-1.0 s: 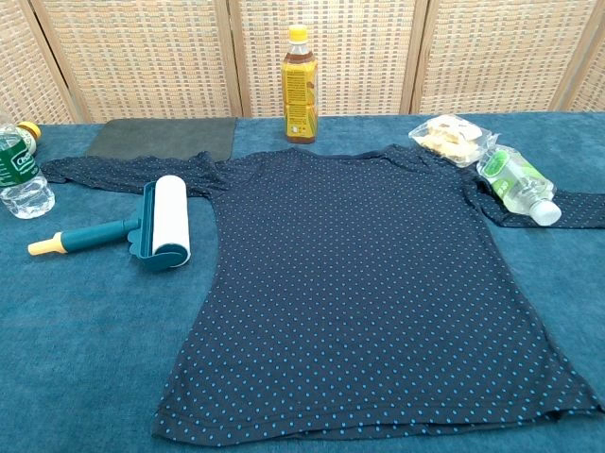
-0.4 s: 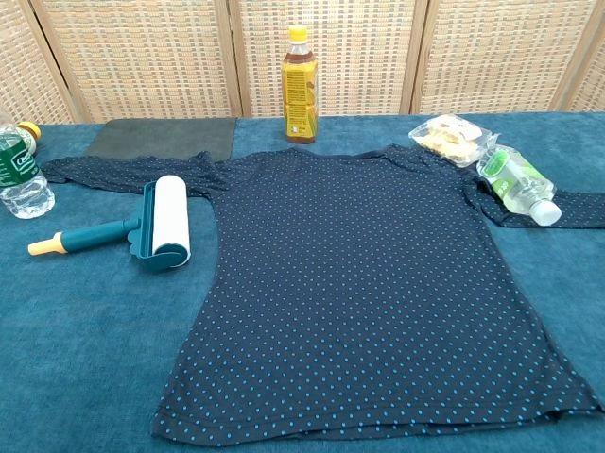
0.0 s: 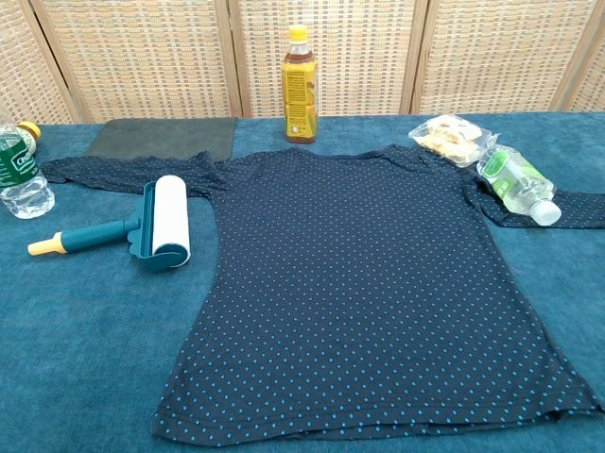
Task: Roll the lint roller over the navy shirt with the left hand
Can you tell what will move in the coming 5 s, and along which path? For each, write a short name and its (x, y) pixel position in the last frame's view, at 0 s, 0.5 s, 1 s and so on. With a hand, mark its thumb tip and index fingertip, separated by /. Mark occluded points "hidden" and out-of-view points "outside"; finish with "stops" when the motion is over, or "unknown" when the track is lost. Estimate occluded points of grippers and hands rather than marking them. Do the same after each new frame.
teal lint roller: (140, 227) (140, 227) (140, 227) (140, 227) (140, 227) (140, 227) (140, 227) (140, 227) (148, 199) (163, 199) (198, 209)
left robot hand: outside outside outside outside (40, 230)/(46, 212) (69, 235)/(74, 218) (80, 246)/(87, 225) (87, 249)/(89, 226) (88, 211)/(94, 189) (98, 202)/(108, 182) (136, 207)/(145, 187)

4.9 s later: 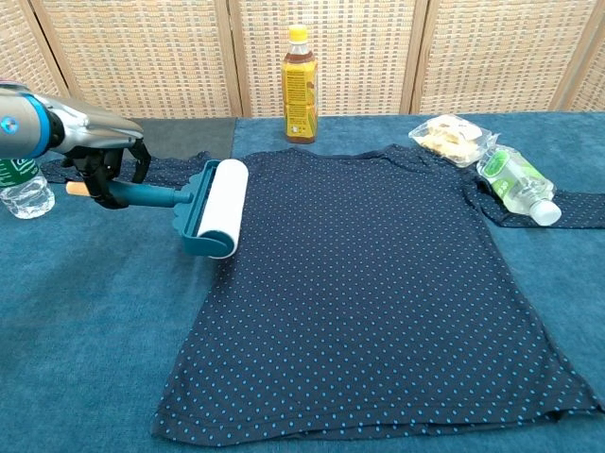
teal lint roller: (189, 205) (233, 224) (286, 225) (316, 228) (252, 228) (226, 228) (270, 234) (305, 241) (266, 238) (197, 205) (163, 212)
left robot hand: (127, 204)/(136, 184) (174, 221)/(181, 200) (227, 221)/(234, 199) (257, 222)/(263, 200) (192, 222)/(202, 200) (166, 221)/(176, 200) (210, 227)/(219, 205) (244, 235)/(252, 211) (206, 226)/(215, 205) (130, 202)/(139, 179) (95, 203)/(112, 186)

